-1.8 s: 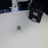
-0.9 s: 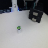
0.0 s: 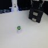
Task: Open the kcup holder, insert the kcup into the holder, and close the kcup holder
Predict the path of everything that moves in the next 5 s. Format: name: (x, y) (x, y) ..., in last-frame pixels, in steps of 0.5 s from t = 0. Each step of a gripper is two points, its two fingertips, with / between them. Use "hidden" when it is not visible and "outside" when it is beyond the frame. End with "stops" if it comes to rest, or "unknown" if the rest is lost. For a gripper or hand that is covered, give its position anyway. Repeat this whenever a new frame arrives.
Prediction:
black k-cup holder drawer with silver handle: (36, 13) (36, 13) (36, 13) (36, 13) (36, 13) (36, 13) (36, 14) (36, 15) (35, 16) (35, 17) (35, 18)
robot gripper with teal fingers: (32, 7)/(39, 9) (32, 10)/(39, 11) (33, 12)/(38, 14) (33, 15)/(38, 16) (33, 14)/(38, 16) (33, 14)/(38, 16) (33, 16)/(37, 17) (32, 18)/(37, 19) (31, 20)/(37, 22) (30, 22)/(36, 25) (30, 24)/(36, 27)

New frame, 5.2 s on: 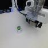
white k-cup with green lid: (19, 29) (19, 29) (19, 29) (19, 29) (19, 29) (19, 29) (19, 29) hidden hidden hidden (22, 23)
robot gripper with teal fingers: (29, 24)/(36, 27) (29, 23)/(36, 28) (27, 20)/(33, 26) (25, 19)/(30, 26) (24, 19)/(26, 27) (21, 22)/(22, 30) (19, 25)/(20, 32) (19, 27)/(19, 33) (19, 29)/(19, 32) (20, 27)/(20, 30) (22, 21)/(23, 26)

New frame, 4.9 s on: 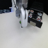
white k-cup with green lid: (21, 24) (26, 18) (31, 14) (33, 12) (34, 12) (35, 13) (35, 14) (35, 15) (35, 16) stops
robot gripper with teal fingers: (21, 23)/(22, 27) (25, 17)/(27, 21) (30, 13)/(33, 15) (32, 11)/(36, 13) (33, 12)/(37, 13) (33, 12)/(37, 14) (33, 14)/(37, 15) (33, 14)/(37, 16) (33, 13)/(38, 15) (33, 11)/(40, 13) (30, 12)/(38, 13)

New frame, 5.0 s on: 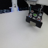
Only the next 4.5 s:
black k-cup holder drawer with silver handle: (34, 18) (34, 18) (34, 18) (34, 18) (35, 18) (35, 17) (35, 16) (36, 14) (36, 13) (36, 13)
robot gripper with teal fingers: (30, 12)/(38, 13) (28, 15)/(37, 18) (28, 21)/(36, 25) (28, 24)/(36, 28) (29, 24)/(37, 26) (31, 23)/(38, 24) (33, 21)/(40, 22) (35, 19)/(42, 19) (37, 18)/(43, 17) (38, 17)/(44, 16)

